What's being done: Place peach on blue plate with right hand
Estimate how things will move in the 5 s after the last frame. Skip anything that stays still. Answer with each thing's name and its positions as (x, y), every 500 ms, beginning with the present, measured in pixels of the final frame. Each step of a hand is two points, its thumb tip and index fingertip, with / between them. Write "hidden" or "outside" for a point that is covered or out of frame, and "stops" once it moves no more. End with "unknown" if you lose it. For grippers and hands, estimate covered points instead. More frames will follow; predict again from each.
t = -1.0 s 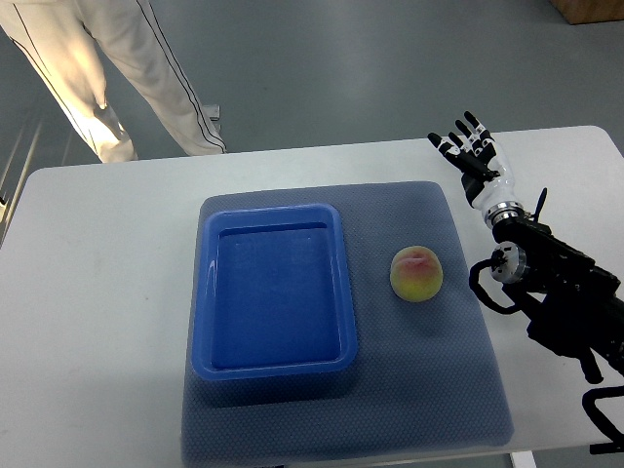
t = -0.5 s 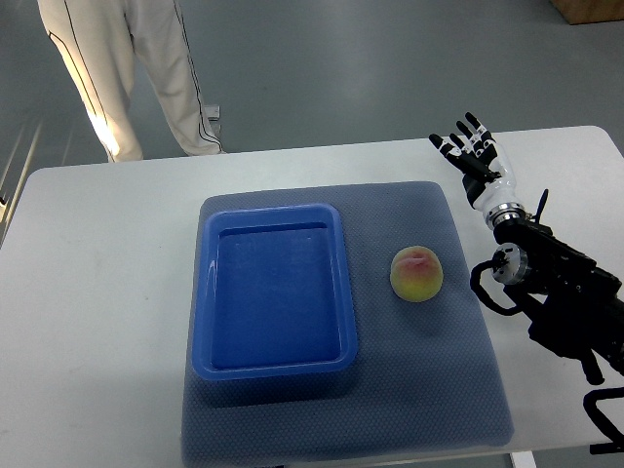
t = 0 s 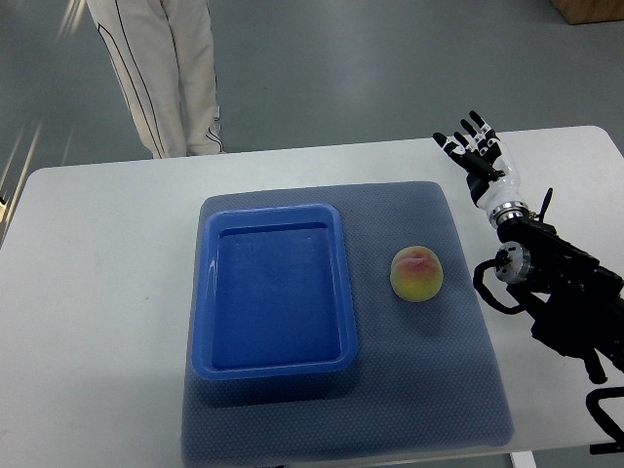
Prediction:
yellow-red peach: (416, 274) (416, 274) (416, 274) (416, 274) (416, 274) (416, 274) (416, 274) (416, 273) (416, 272) (398, 261) (309, 248)
white and black robot hand: (447, 147)/(435, 136) (444, 150)/(433, 138) (437, 175)/(414, 146) (431, 200)/(396, 153) (425, 224)/(377, 161) (455, 267)/(386, 227) (449, 295)/(380, 259) (440, 303)/(377, 268) (434, 299)/(382, 269) (412, 287)/(366, 260) (326, 276)/(276, 250)

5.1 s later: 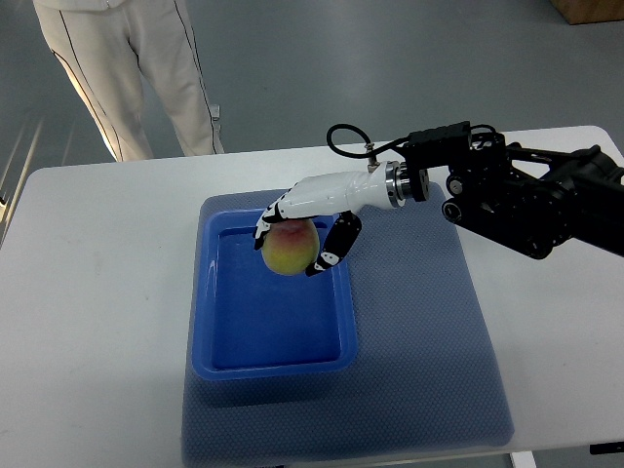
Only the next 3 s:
yellow-red peach: (290, 246) (256, 287) (252, 307) (246, 315) stops
white and black robot hand: (307, 273)/(256, 248) (274, 313)/(222, 288) (267, 334)/(212, 303) (281, 334)/(215, 296) (290, 234)/(253, 163) (367, 147)/(383, 96) (404, 175)/(391, 165)

